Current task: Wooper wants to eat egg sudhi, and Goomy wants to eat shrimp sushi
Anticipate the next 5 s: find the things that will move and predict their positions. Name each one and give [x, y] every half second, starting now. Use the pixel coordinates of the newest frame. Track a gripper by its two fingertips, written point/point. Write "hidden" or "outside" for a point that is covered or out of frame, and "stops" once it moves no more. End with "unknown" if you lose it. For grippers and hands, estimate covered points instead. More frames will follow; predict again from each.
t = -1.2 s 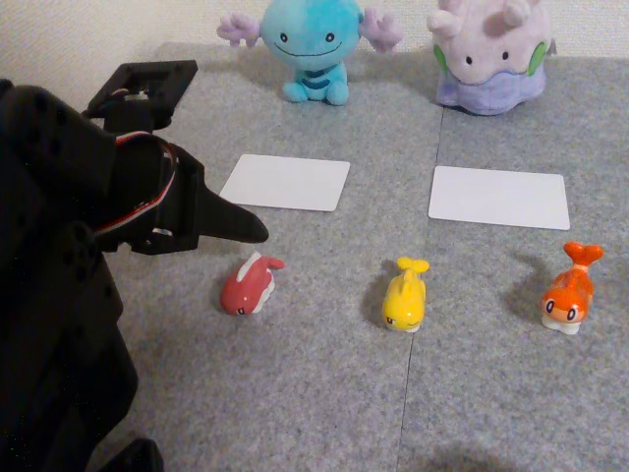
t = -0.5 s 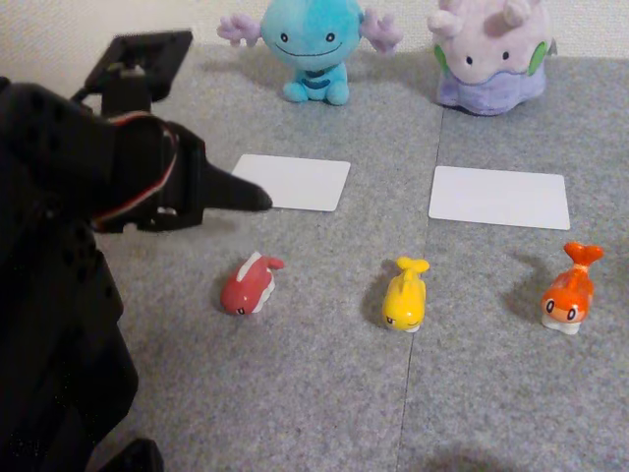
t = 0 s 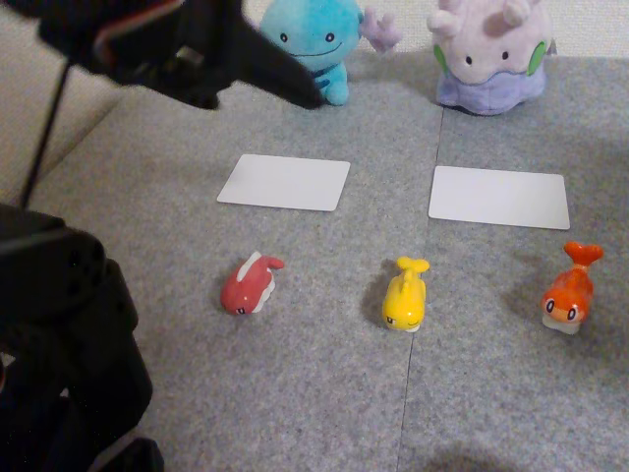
yellow fish sushi toy: [405, 296] [405, 296] [402, 297] [371, 249] [309, 153] [296, 153] [299, 168] stops
orange fish sushi toy: [570, 291] [570, 291] [570, 291] [570, 291] [570, 291] [570, 291] [570, 291] [570, 291] [567, 290] [560, 286] [472, 115]
gripper: [228, 120]/[291, 120] [357, 274]/[427, 283] [372, 325]/[401, 331] [363, 303]/[372, 305] [287, 137]/[294, 138] [300, 200]/[306, 201] [274, 193]/[336, 200] [417, 102]/[510, 109] [537, 314]/[621, 342] [544, 318]/[554, 322] [466, 142]/[475, 142]

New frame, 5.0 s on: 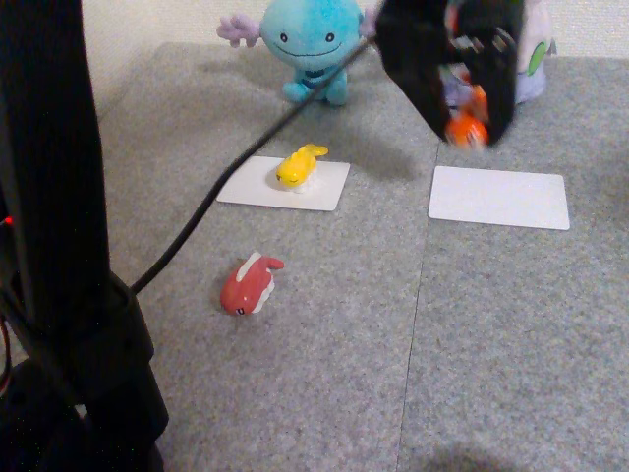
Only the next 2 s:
orange fish sushi toy: [472, 115] [483, 141] [495, 167] [499, 178] [499, 178]
gripper: [466, 142]/[475, 142] [500, 191]/[509, 191] [490, 200]/[510, 201] [421, 143]/[489, 145] [227, 44]/[298, 40]

